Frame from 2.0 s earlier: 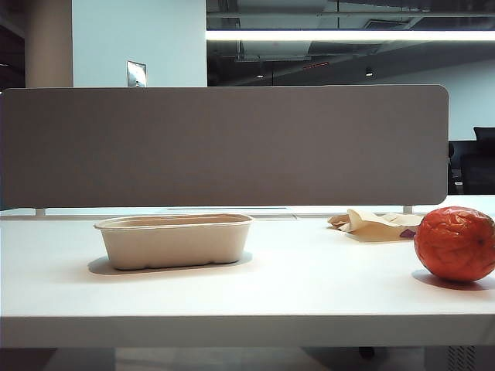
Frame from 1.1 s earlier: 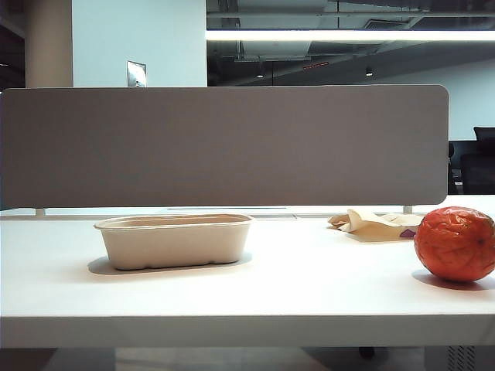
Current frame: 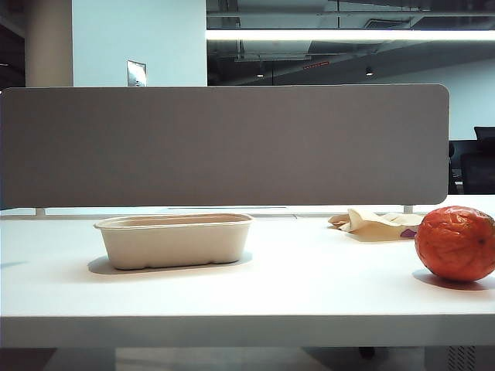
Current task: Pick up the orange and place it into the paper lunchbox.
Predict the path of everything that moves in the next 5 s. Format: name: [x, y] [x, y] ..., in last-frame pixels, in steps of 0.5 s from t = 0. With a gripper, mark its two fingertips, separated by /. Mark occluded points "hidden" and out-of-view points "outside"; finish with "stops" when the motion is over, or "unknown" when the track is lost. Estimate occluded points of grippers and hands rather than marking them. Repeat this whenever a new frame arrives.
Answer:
robot's left gripper: outside [107, 1]/[107, 1] [106, 6]/[106, 6] [97, 5]/[97, 5] outside outside stops
robot's right gripper: outside outside [450, 18]/[473, 27] [447, 41]/outside [442, 60]/outside [424, 78]/[480, 90] [410, 112]/[465, 120] [401, 229]/[457, 231] [406, 244]/[461, 245] [407, 249]/[463, 250] [412, 249]/[459, 250]

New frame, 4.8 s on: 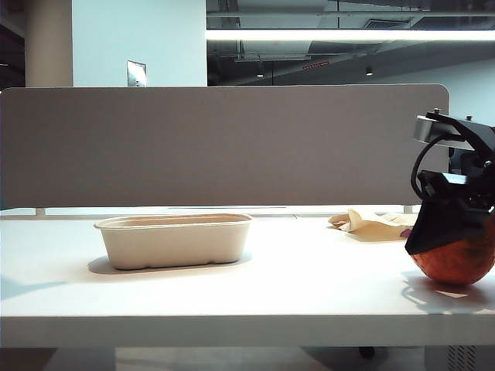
wrinkled orange: [452, 247] [452, 243] [421, 183] [391, 127] [353, 95] [301, 90] [255, 99] [212, 122] [185, 164] [168, 210] [167, 218]
robot's right gripper: [411, 249]/[459, 250] [411, 249]/[458, 249] [383, 187]/[427, 192] [355, 126]/[395, 134] [323, 82]/[359, 94] [270, 85]/[305, 98] [225, 93]/[260, 105] [184, 116]/[220, 128] [140, 161]/[182, 168] [133, 215]/[178, 214] [130, 219]/[181, 217]

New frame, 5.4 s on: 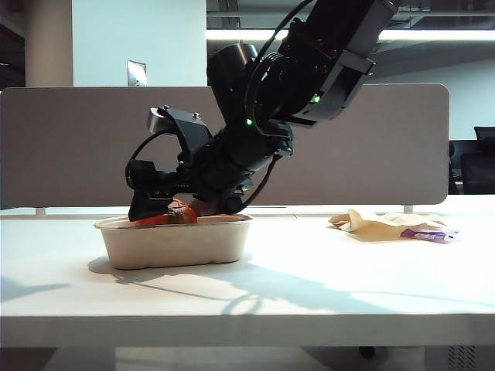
robot's left gripper: outside outside [13, 72]/[13, 72] outside outside outside outside outside stops
robot's right gripper: [130, 219]/[181, 218] [154, 118]/[197, 125] [472, 58]/[475, 58] [472, 58]/[477, 58] [472, 58]/[477, 58] [472, 58]/[477, 58] [472, 58]/[477, 58] [472, 58]/[477, 58] [472, 58]/[477, 58] [472, 58]/[477, 58] outside

